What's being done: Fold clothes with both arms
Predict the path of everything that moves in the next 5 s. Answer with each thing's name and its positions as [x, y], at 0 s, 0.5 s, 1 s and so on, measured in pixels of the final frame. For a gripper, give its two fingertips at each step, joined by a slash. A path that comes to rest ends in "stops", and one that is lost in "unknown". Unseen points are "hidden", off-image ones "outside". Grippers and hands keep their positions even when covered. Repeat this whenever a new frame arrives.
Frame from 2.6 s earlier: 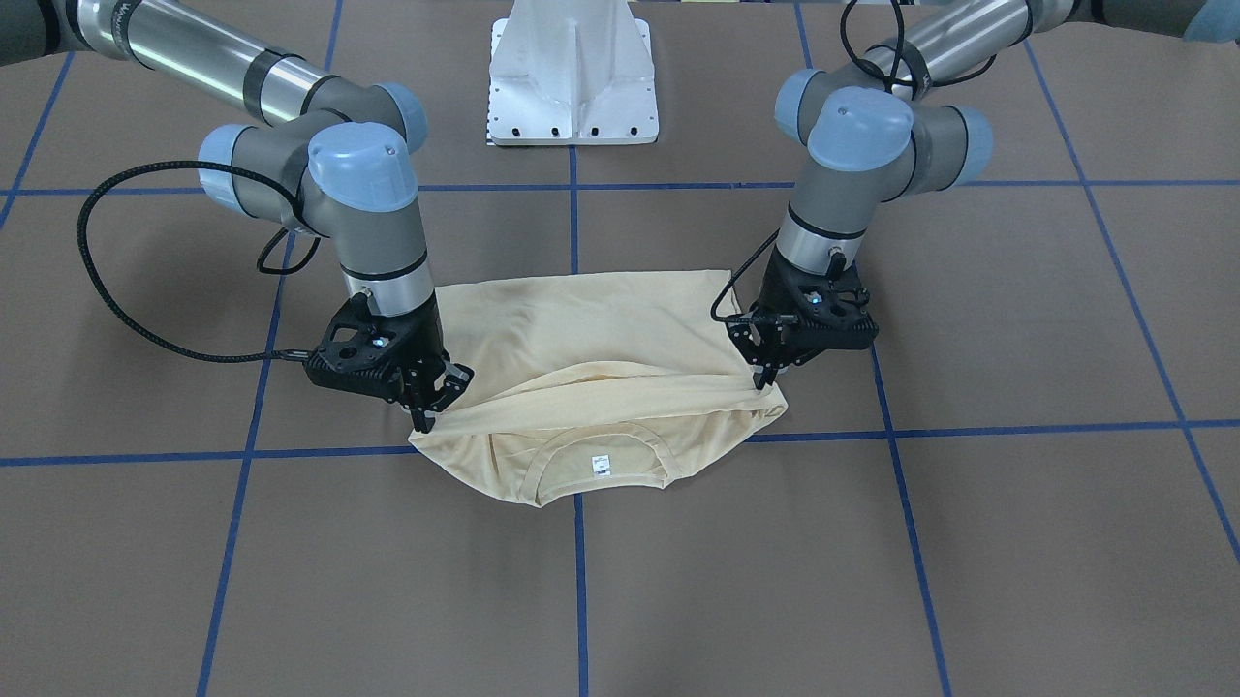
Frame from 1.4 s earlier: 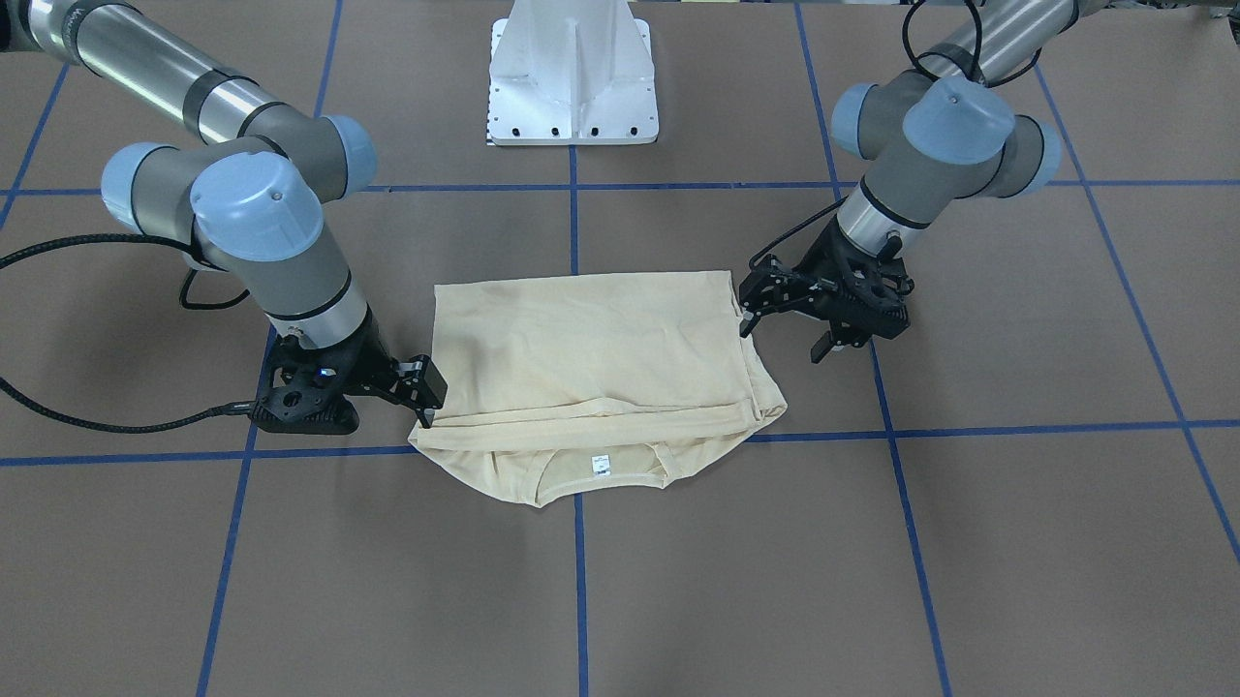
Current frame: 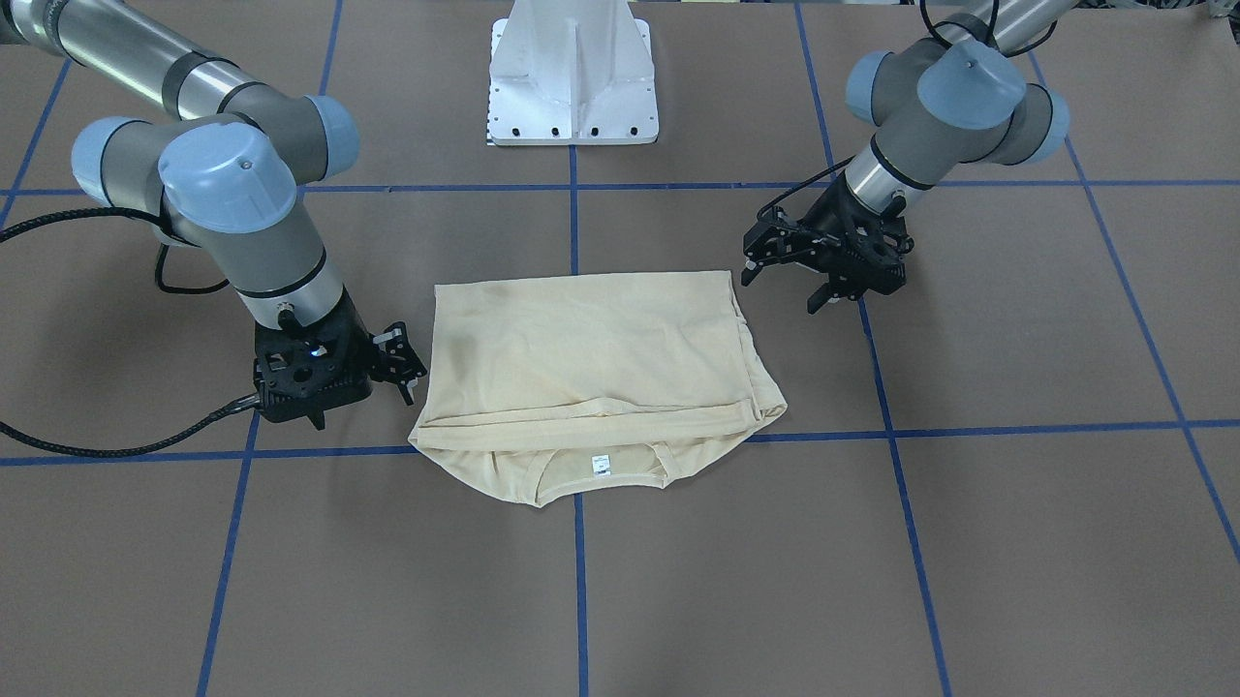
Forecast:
cream T-shirt: [595, 383] [595, 383] [595, 383] [601, 384] [611, 385] [621, 387] [642, 405] [670, 444] [691, 474] [698, 478] [705, 482]
robot's left gripper: [797, 305]/[737, 282] [760, 287]/[705, 273] [738, 284]/[700, 274] [732, 284]/[699, 275] [717, 282]/[715, 281] [754, 308]/[752, 307] [816, 393]/[814, 392] [843, 519]/[840, 519] [871, 596]/[858, 593] [944, 575]/[873, 553] [952, 553]/[869, 528]
robot's right gripper: [393, 393]/[312, 416] [360, 372]/[276, 402] [359, 371]/[275, 401] [359, 371]/[276, 401] [359, 371]/[276, 401] [360, 370]/[276, 401] [361, 371]/[277, 401] [362, 371]/[278, 401] [363, 371]/[280, 401] [430, 384]/[351, 403] [551, 421]/[480, 422]

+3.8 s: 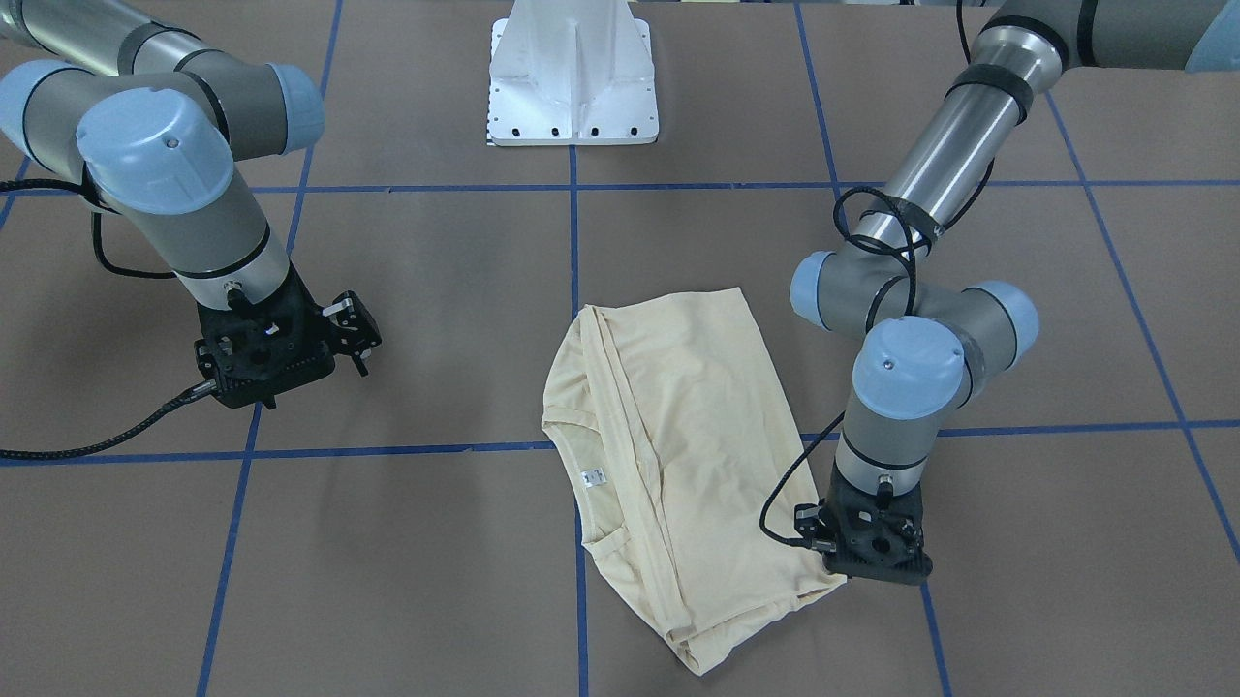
cream T-shirt: [688, 472] [695, 476] [702, 480] [705, 482] [705, 482] [705, 482] [705, 482] [705, 482] [670, 459] [632, 433] [611, 419]
robot's left gripper: [849, 577]/[846, 576] [926, 595]/[872, 579] [954, 557]/[871, 531] [950, 552]/[867, 527] stops
robot's right gripper: [362, 371]/[278, 401] [385, 373]/[303, 399] [517, 413]/[443, 418] [576, 425]/[511, 425] [583, 426]/[543, 426] [584, 427]/[547, 428] [580, 423]/[550, 424] [568, 423]/[565, 424] [533, 397]/[531, 397] [492, 331]/[491, 331] [494, 320]/[471, 323]

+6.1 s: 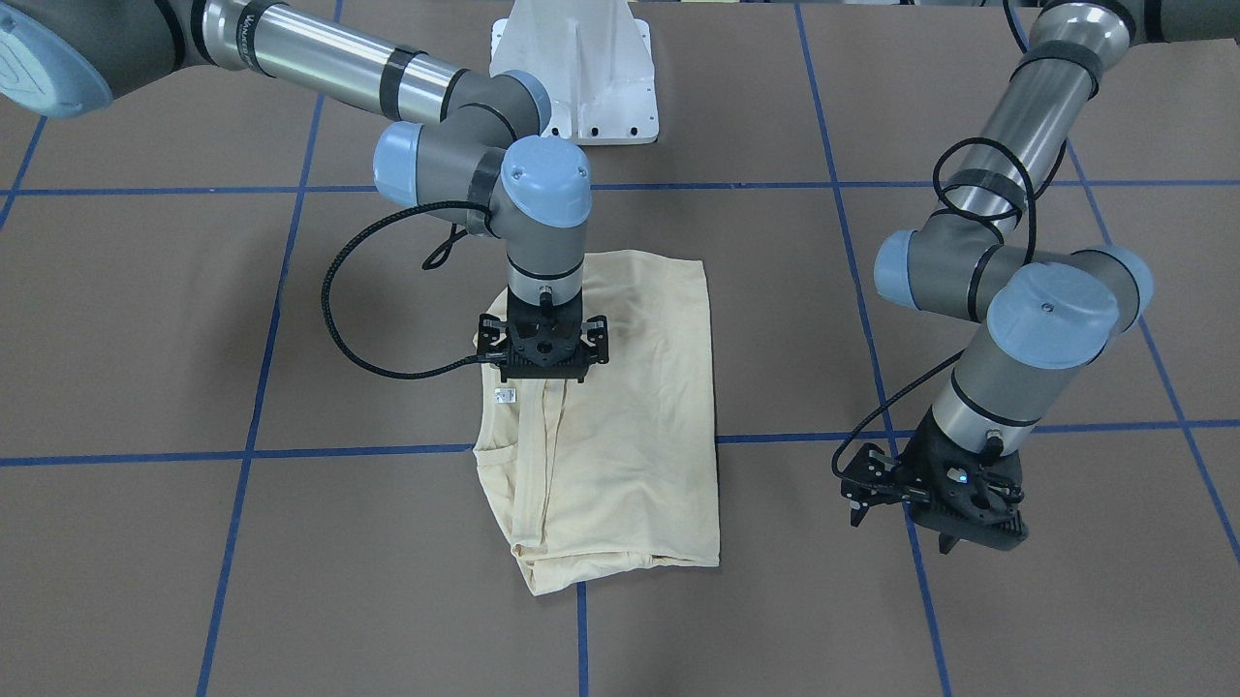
robot's right gripper: [577, 384]/[508, 384] [568, 380]/[499, 381] [566, 384]/[497, 385] [564, 385]/[496, 386] [555, 388]/[487, 389] [519, 379]/[451, 381] [475, 365]/[405, 370] [528, 348]/[457, 349] [573, 320]/[508, 316] [563, 311]/[500, 306] [541, 309]/[479, 304]

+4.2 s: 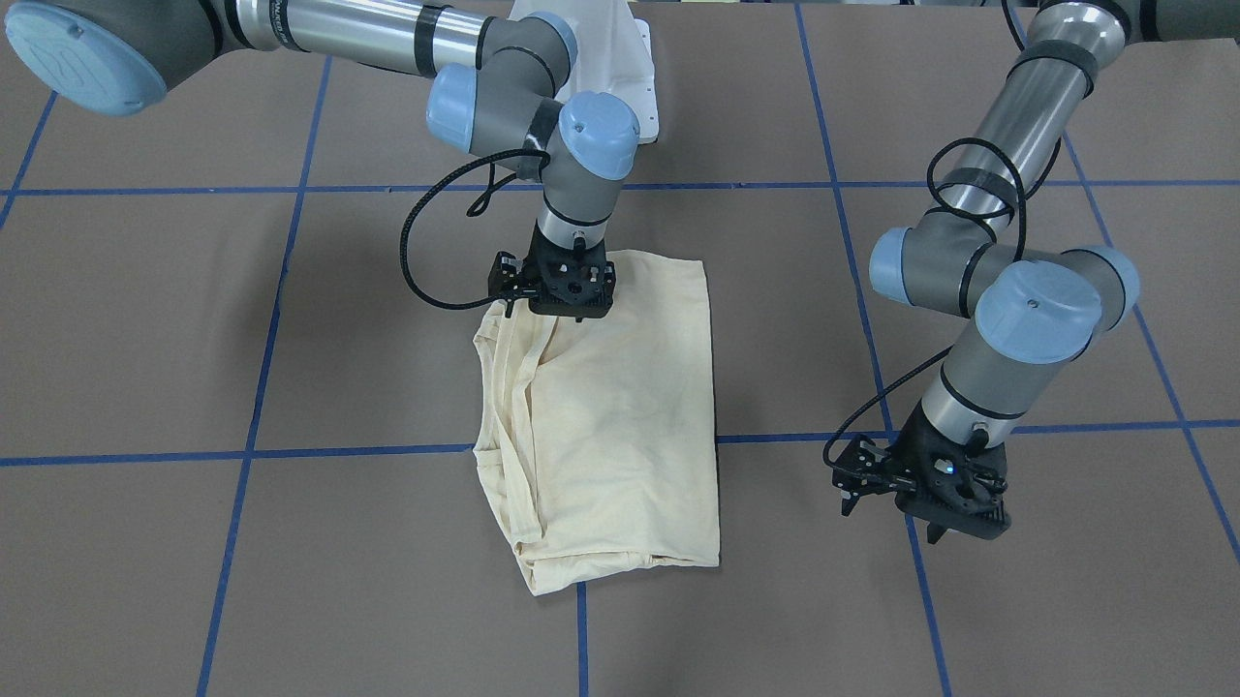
robot's right gripper: [574, 315]/[510, 311] [554, 309]/[491, 304] [523, 302]/[461, 299] [474, 293]/[410, 290] [506, 316]/[439, 317] [536, 344]/[470, 348] [512, 353]/[447, 355] [465, 362]/[396, 364] [487, 386]/[415, 390] [531, 412]/[461, 413] [526, 405]/[458, 406]

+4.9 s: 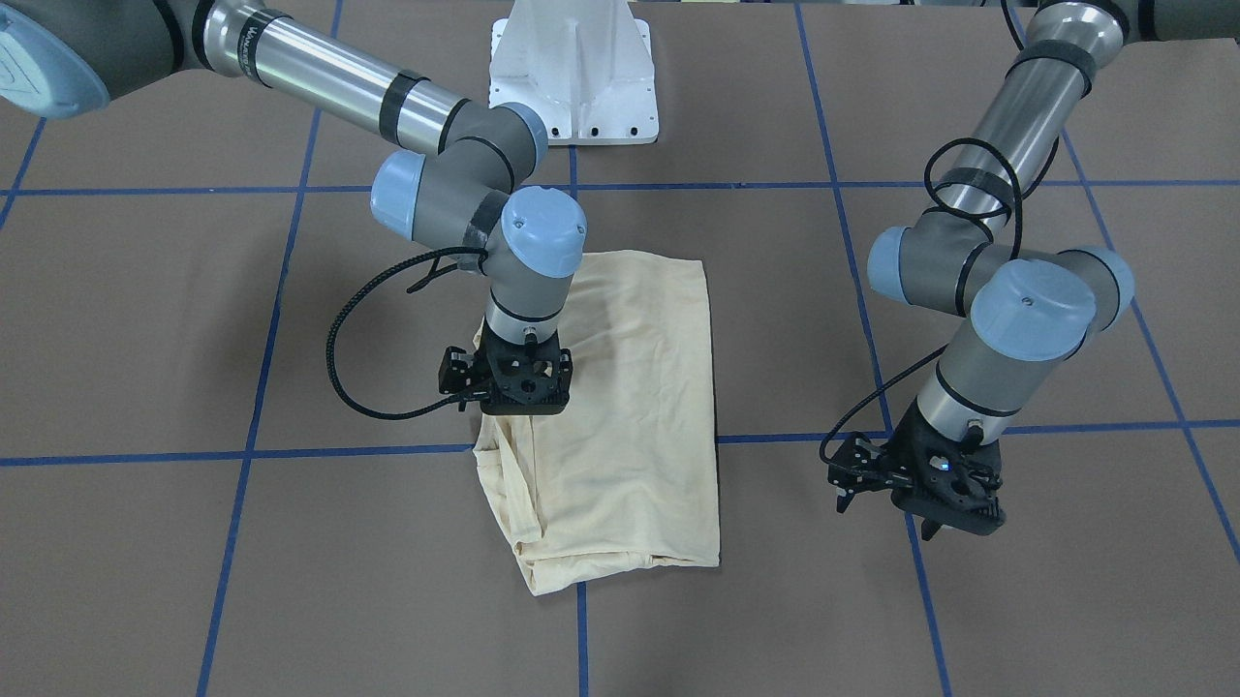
robot's left gripper: [921, 535]/[843, 509] [917, 533]/[840, 506] [916, 532]/[838, 506] [858, 484]/[784, 462] [753, 352]/[690, 333] [712, 298]/[656, 286] [691, 288]/[658, 282] [681, 278]/[658, 274] [684, 268]/[654, 263] [681, 263]/[652, 259] [675, 263]/[651, 260]
robot's right gripper: [530, 405]/[463, 406] [486, 418]/[416, 421] [438, 433]/[364, 438] [390, 411]/[308, 417] [374, 361]/[296, 365] [380, 328]/[310, 331] [386, 322]/[317, 325] [387, 321]/[318, 324] stops

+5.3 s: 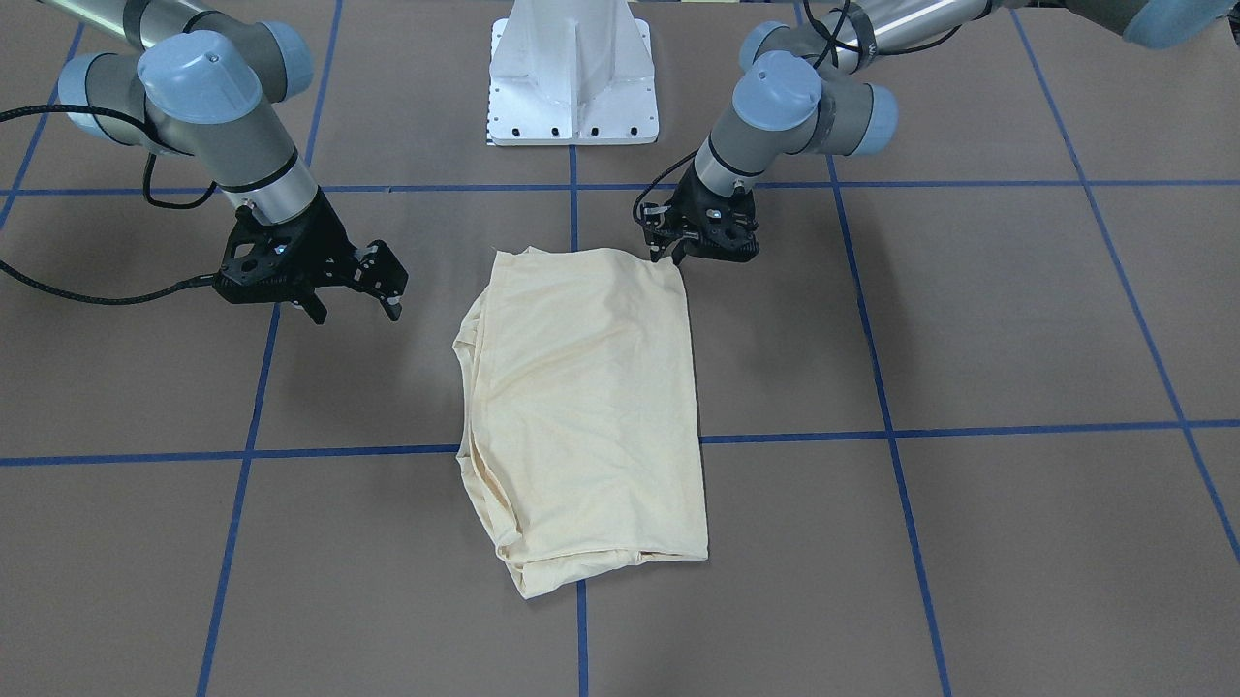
robot's right gripper: [396, 317]/[328, 321] [398, 316]/[330, 320] [438, 307]/[375, 304] [510, 296]/[449, 285] [524, 313]/[473, 304] [506, 318]/[456, 311] [504, 317]/[463, 311] [502, 315]/[470, 311] [493, 313]/[484, 312] [489, 311]/[488, 311] [499, 314]/[470, 311]

